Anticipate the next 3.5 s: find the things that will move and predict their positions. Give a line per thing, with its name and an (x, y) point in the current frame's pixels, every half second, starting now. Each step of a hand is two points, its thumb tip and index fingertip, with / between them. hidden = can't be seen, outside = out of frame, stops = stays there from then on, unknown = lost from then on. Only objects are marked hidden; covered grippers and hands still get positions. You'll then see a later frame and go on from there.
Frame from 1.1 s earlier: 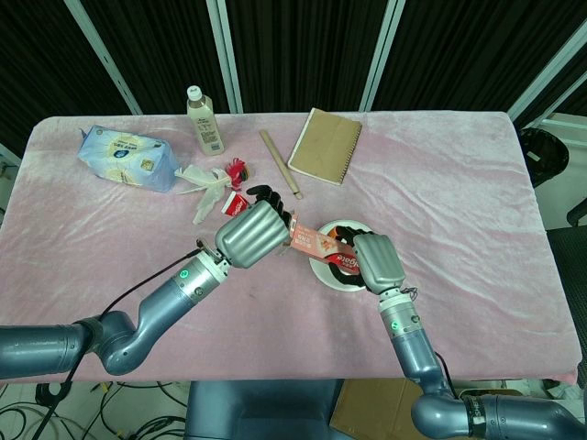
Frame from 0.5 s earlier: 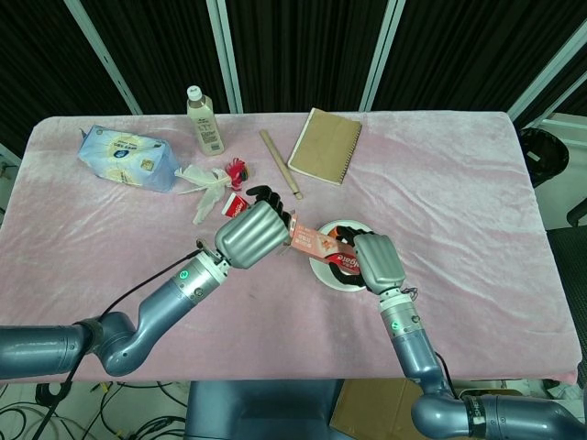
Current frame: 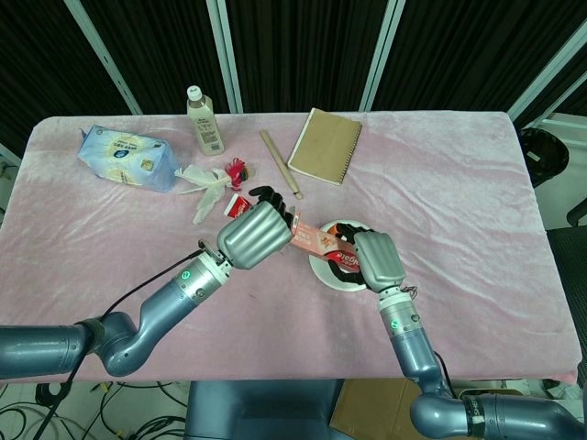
red Colgate toothpaste tube: (265, 221) (279, 219) (310, 213) (338, 210) hidden hidden hidden hidden
pink Colgate toothpaste box: (334, 249) (338, 247) (348, 238) (361, 223) (368, 220) (368, 237) (358, 253) (350, 257)
left robot hand: (274, 234)/(285, 226) (287, 231)/(298, 224) (315, 228)/(332, 218) (338, 231)/(362, 214) (288, 241)/(318, 211) (187, 259)/(220, 209) (129, 272)/(148, 215) (113, 269)/(127, 212)
right robot hand: (330, 261)/(329, 230) (329, 257)/(330, 226) (336, 248)/(343, 214) (353, 236)/(364, 200) (363, 234)/(373, 205) (367, 252)/(374, 226) (358, 271)/(367, 235) (351, 280)/(363, 226)

